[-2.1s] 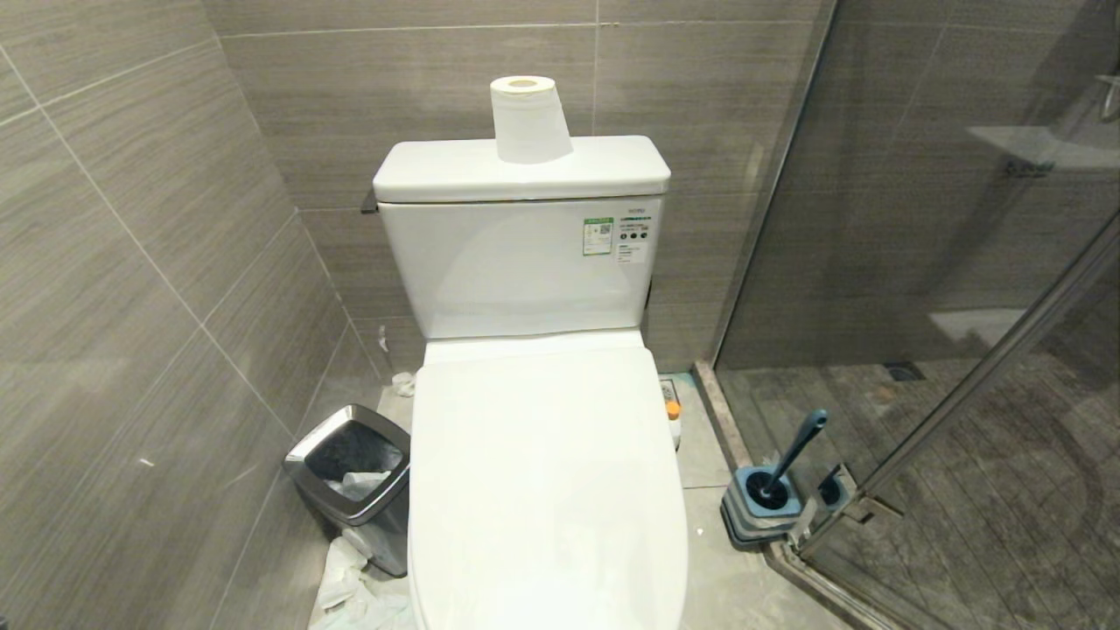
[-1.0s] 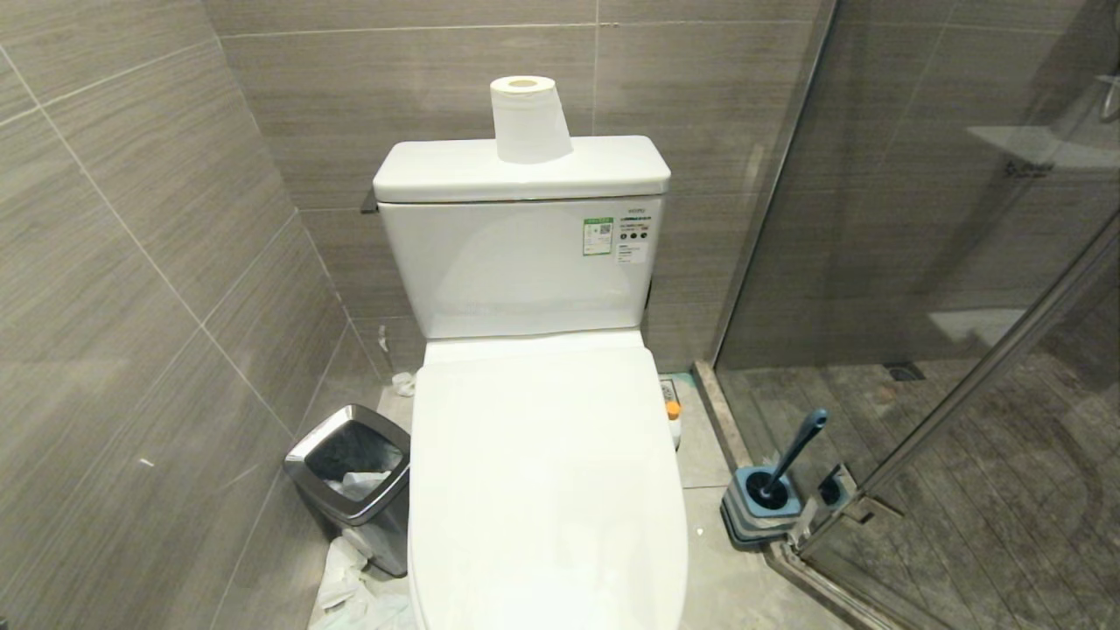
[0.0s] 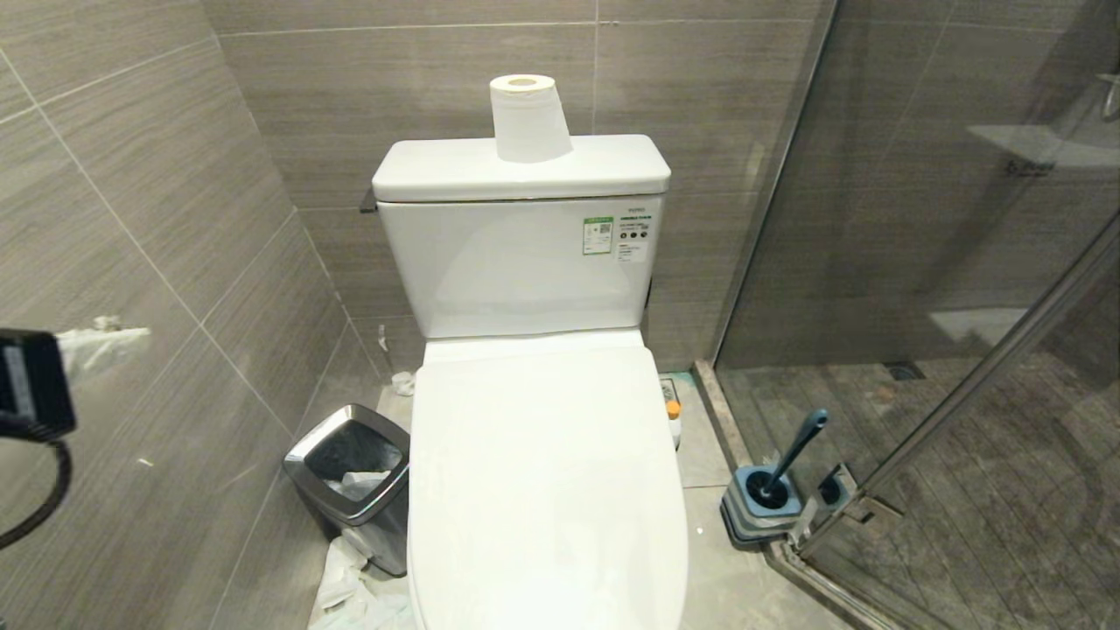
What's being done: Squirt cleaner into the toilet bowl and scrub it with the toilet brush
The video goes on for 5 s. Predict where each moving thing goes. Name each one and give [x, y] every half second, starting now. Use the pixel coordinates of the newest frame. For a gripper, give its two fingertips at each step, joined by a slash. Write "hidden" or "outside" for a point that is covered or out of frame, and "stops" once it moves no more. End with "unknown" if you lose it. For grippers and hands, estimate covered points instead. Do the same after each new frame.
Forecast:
robot's left gripper: [142, 333]/[145, 333] [264, 354]/[265, 354] [314, 425]/[315, 425] [347, 488]/[358, 483] [375, 503]/[397, 498] [372, 513]/[397, 505] [364, 518]/[392, 505] [359, 518]/[387, 504] [369, 534]/[375, 523] [387, 538]/[404, 535] [397, 548]/[418, 546]

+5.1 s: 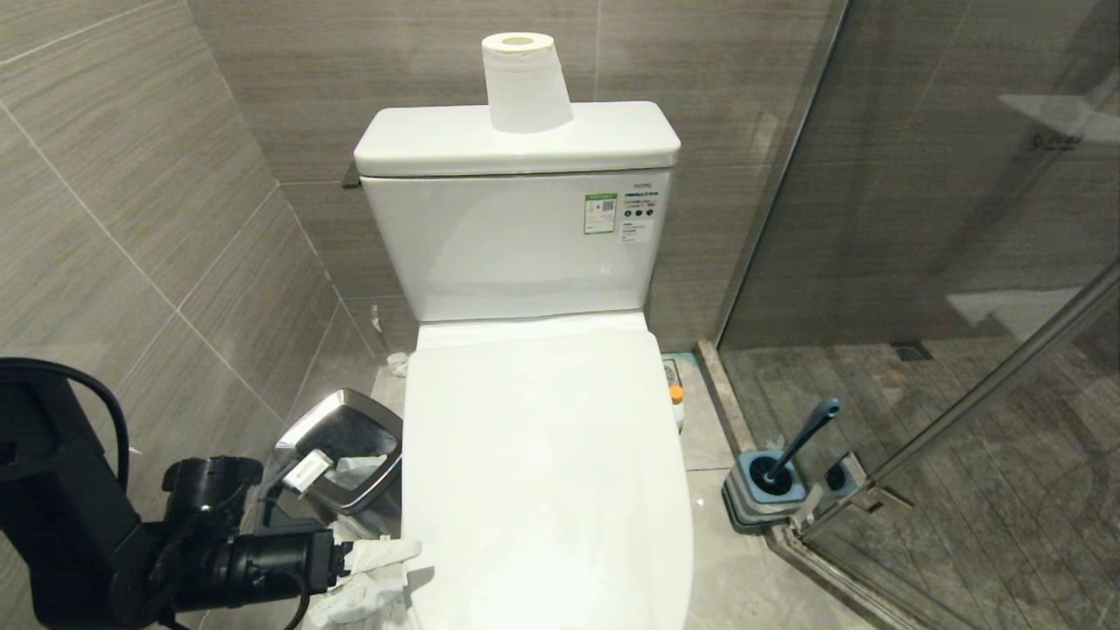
robot's left gripper: [399, 549]/[419, 547] [408, 553]/[430, 554] [424, 560]/[446, 566] [436, 560]/[447, 568] [432, 554]/[441, 563] [403, 549]/[432, 554] [401, 553]/[431, 560] [409, 572]/[440, 581] [416, 575]/[450, 589] [429, 592]/[460, 606] [441, 581]/[458, 589]

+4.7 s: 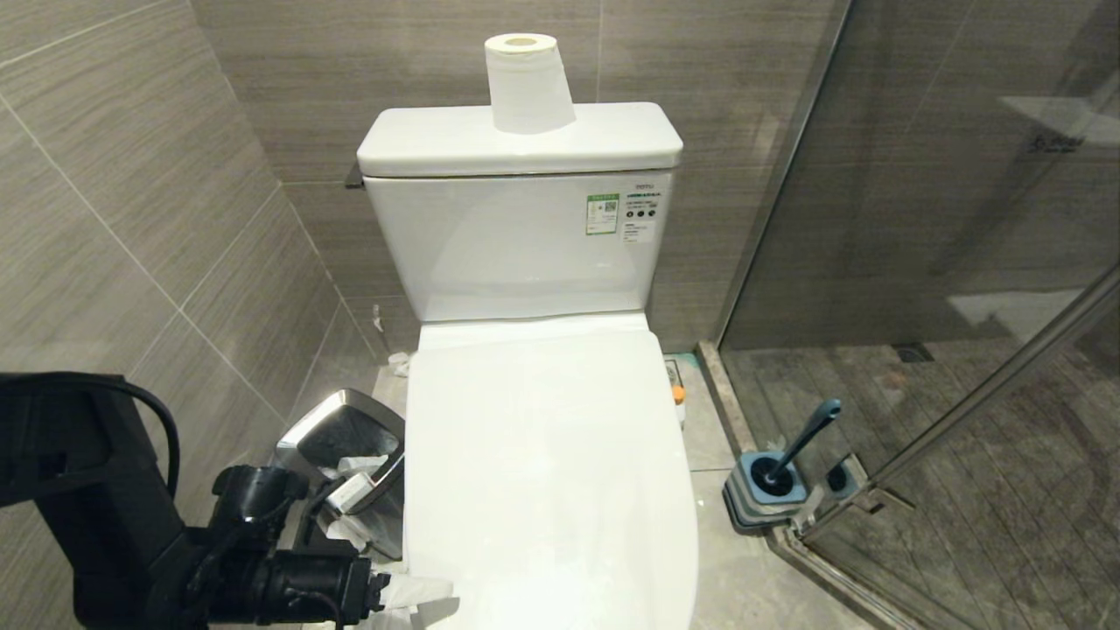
white toilet lid and seat: [549, 490] [552, 489] [554, 488] [556, 486] [552, 478] [544, 463] [542, 425] [538, 380] [535, 346] [531, 281] [526, 220]
robot's left gripper: [436, 590]/[462, 599] [442, 576]/[457, 584] [442, 557]/[452, 554] [439, 538]/[446, 523] [435, 507]/[434, 476] [424, 479]/[421, 439] [417, 439]/[405, 384] [411, 402]/[391, 345] [410, 369]/[381, 312] [409, 305]/[373, 245] [420, 205]/[402, 134]

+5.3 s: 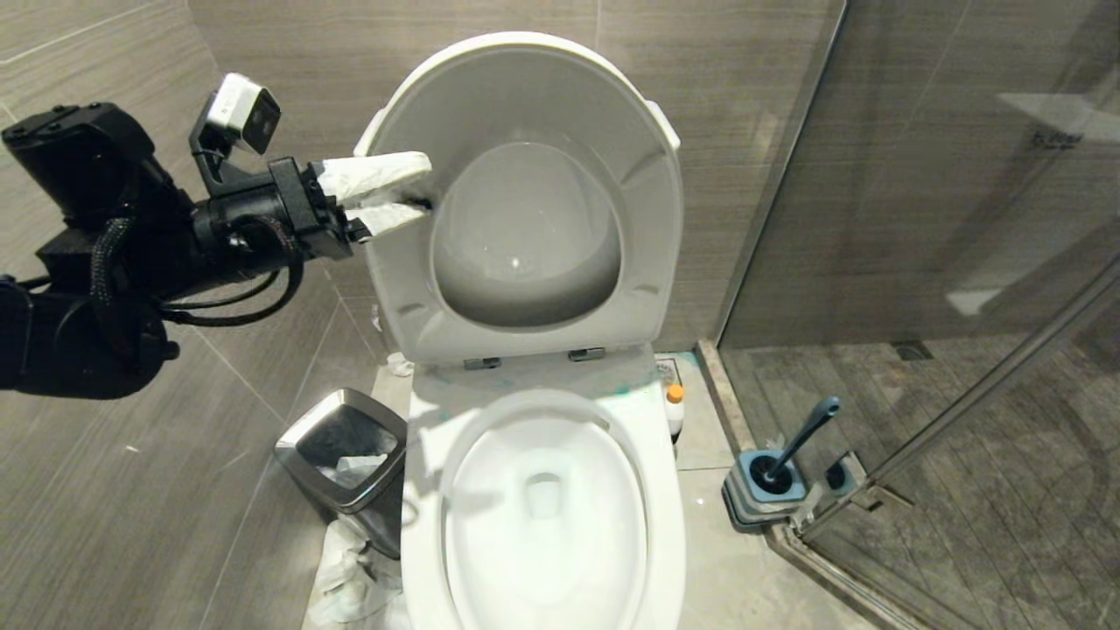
robot's left gripper: [428, 195]/[427, 153] [418, 200]/[451, 187] [407, 193]/[453, 182] [409, 202]/[461, 194] [403, 190]/[454, 171] [394, 253]/[440, 203] [363, 222]/[409, 213] [272, 119]/[275, 119] outside outside outside

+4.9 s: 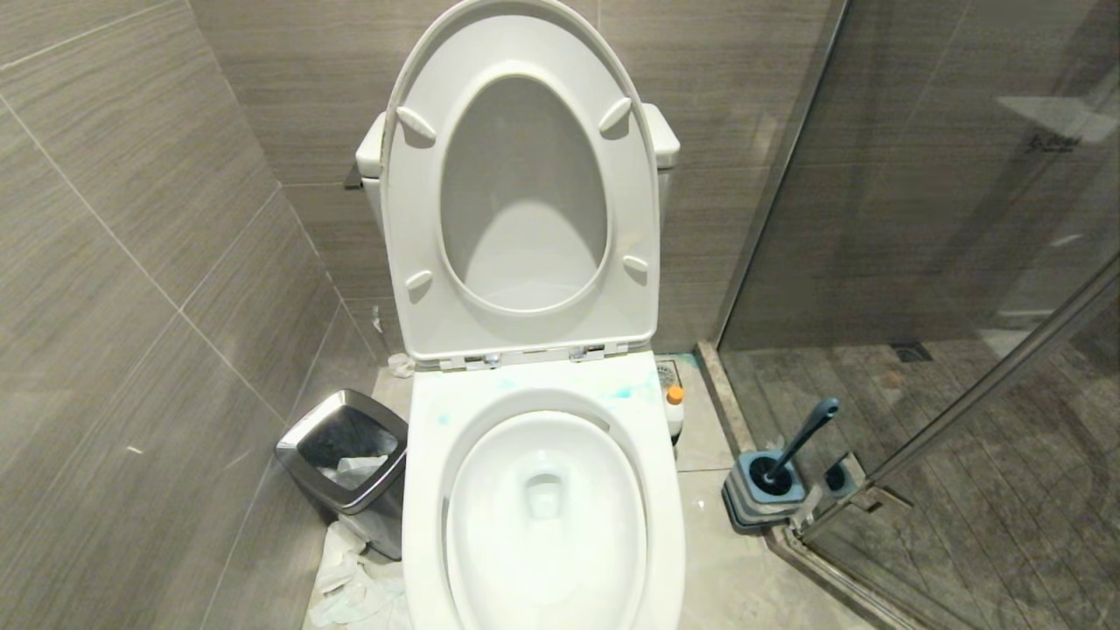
white toilet lid and seat: [521, 184] [521, 184] [521, 184] [521, 184] [521, 184] [521, 184] [518, 172] [509, 144] [499, 116] [486, 93] [475, 78]

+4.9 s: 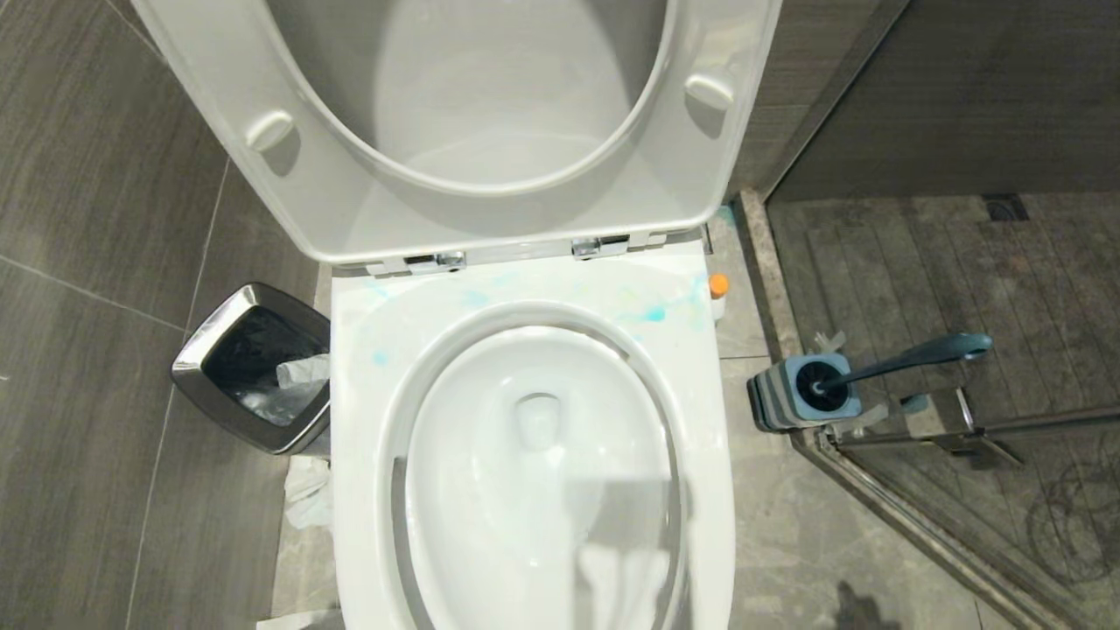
robot's right gripper: outside outside outside outside [913, 476]/[915, 475] [838, 442]/[839, 442] [809, 449]/[811, 449] [830, 492]/[832, 492] [789, 480]/[833, 476] [744, 400]/[808, 398] [706, 355]/[770, 350]

